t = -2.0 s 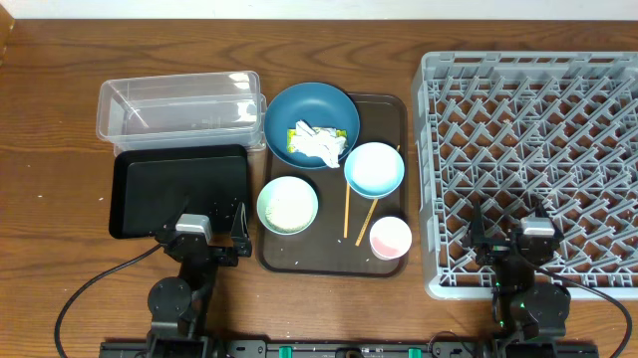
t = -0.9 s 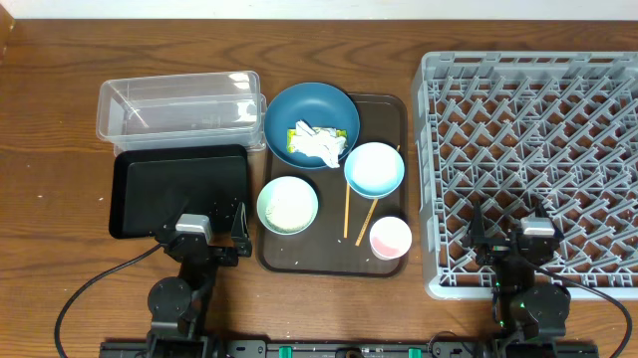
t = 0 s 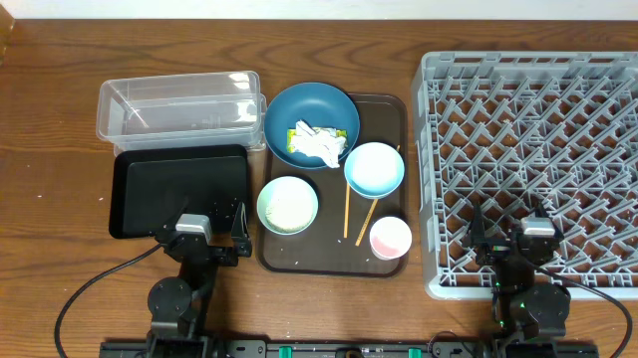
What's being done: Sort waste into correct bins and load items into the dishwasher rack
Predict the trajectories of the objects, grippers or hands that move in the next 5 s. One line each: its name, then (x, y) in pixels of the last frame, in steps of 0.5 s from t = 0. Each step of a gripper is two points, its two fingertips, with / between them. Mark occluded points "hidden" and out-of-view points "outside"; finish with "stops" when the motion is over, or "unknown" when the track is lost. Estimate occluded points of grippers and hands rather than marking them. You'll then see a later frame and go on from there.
crumpled white napkin: (318, 143) (318, 143) (318, 143) (318, 143) (318, 143) (319, 144) (320, 144) (324, 143) (319, 130) (286, 102) (234, 97)
robot's left gripper: (190, 201)/(241, 205) (196, 211)/(245, 213) (199, 208)/(249, 209) (202, 209)/(253, 209) (225, 143)/(273, 144) (280, 127)/(320, 131) (295, 134)/(330, 139) (301, 143)/(326, 146) (309, 135)/(317, 136) (262, 96)/(271, 96) (191, 84)/(220, 79)

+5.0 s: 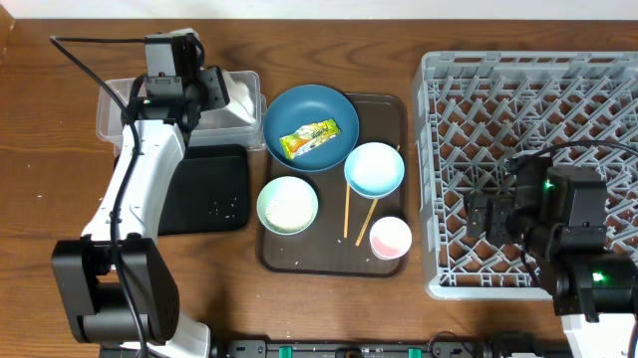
crumpled white napkin: (234, 97) hidden (227, 112) stops
yellow-green snack wrapper: (310, 138) (310, 138) (310, 138) (311, 136) (313, 120) (278, 106) (219, 98) hidden (214, 111) stops
robot's left gripper: (191, 84)/(220, 79) (241, 107)/(272, 109) (280, 131)/(312, 143) (290, 142)/(318, 156) (302, 143)/(307, 146) (256, 95)/(260, 97) (209, 93)/(221, 95) (198, 112)/(239, 114) (258, 175)/(300, 176) (323, 215)/(361, 230) (341, 228)/(376, 243)

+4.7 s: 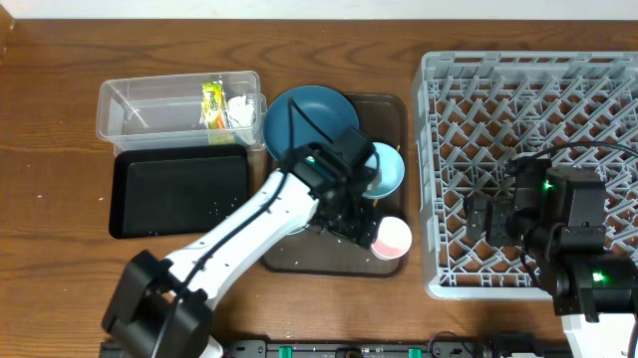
pink cup: (390, 238) (390, 238) (383, 241) (352, 193) (347, 157) (368, 158) (388, 171) (392, 172) (394, 167) (397, 161) (399, 154)
robot's left gripper: (339, 223)/(376, 240) (347, 228)/(380, 241) (365, 239)/(370, 241) (335, 200)/(336, 200) (329, 147)/(329, 147) (358, 165)/(358, 165) (377, 174)/(377, 174) (377, 174)/(377, 174) (381, 168)/(381, 168) (381, 167)/(381, 167) (370, 160)/(381, 161)
robot's right gripper: (463, 205)/(518, 202) (463, 205)/(518, 202) (463, 205)/(518, 202) (473, 202)/(528, 205) (403, 197)/(423, 166) (402, 197)/(411, 155) (398, 197)/(403, 154) (397, 190)/(399, 162) (396, 193)/(400, 157) (397, 189)/(399, 161) (397, 176)/(405, 155)

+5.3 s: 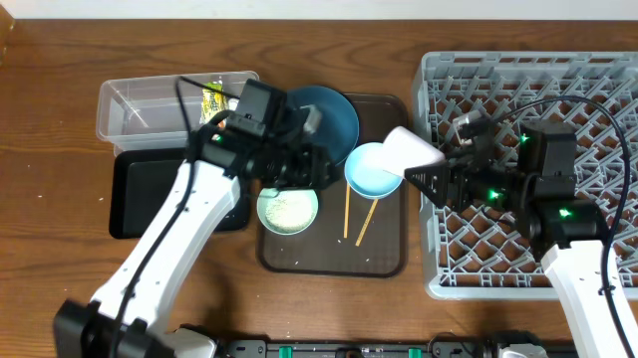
pink cup: (411, 154) (492, 160) (596, 182) (621, 218) (609, 229) (606, 234) stops
robot's left gripper: (311, 176)/(335, 176) (244, 188)/(274, 189) (241, 187)/(271, 188) (241, 187)/(271, 188) (241, 187)/(271, 188) (241, 187)/(271, 188) (241, 187)/(272, 188) (238, 187)/(274, 188) (236, 187)/(275, 189) (204, 194)/(244, 189) (204, 194)/(244, 188)
robot's right gripper: (408, 174)/(425, 165) (489, 166)/(520, 171) (589, 187)/(620, 208) (613, 211)/outside (600, 218)/(626, 241) (592, 217)/(625, 247) (580, 204)/(611, 236) (511, 130)/(547, 138) (383, 138)/(418, 124) (381, 159)/(408, 150) (395, 164)/(398, 163)

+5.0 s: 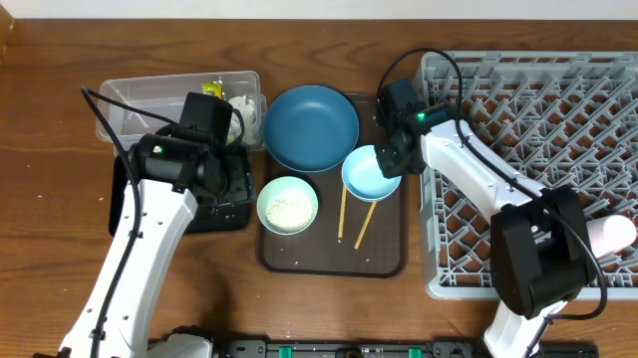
light blue bowl: (371, 173) (371, 174) (416, 119) (594, 78) (629, 84) (628, 102) (628, 109) (626, 109) (617, 110) (605, 113) (603, 115)
robot's right gripper: (396, 164)/(397, 164) (397, 164)/(397, 164) (459, 113)/(459, 113) (622, 98)/(622, 98) outside outside outside outside (626, 102)/(626, 102) (603, 126)/(604, 126) (579, 117)/(600, 118)

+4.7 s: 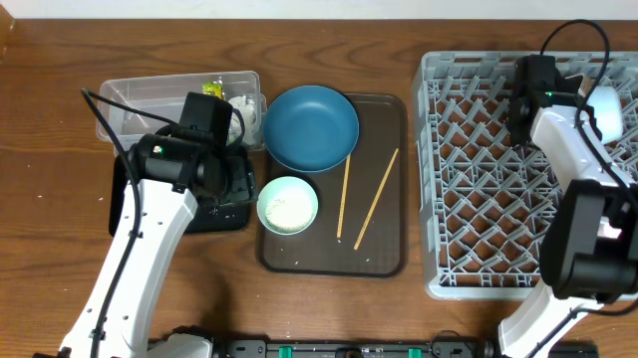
light blue bowl: (600, 114) (605, 115) (608, 115) (608, 115) hidden hidden hidden (583, 123) stops
robot's right gripper: (592, 135)/(598, 134) (572, 110)/(597, 113) (556, 133)/(558, 133) (567, 144)/(567, 144) (615, 154)/(615, 154) (612, 142)/(612, 142) (596, 130)/(596, 130) (590, 141)/(591, 141) (493, 140)/(503, 142) (372, 119)/(395, 113) (347, 138)/(369, 133)

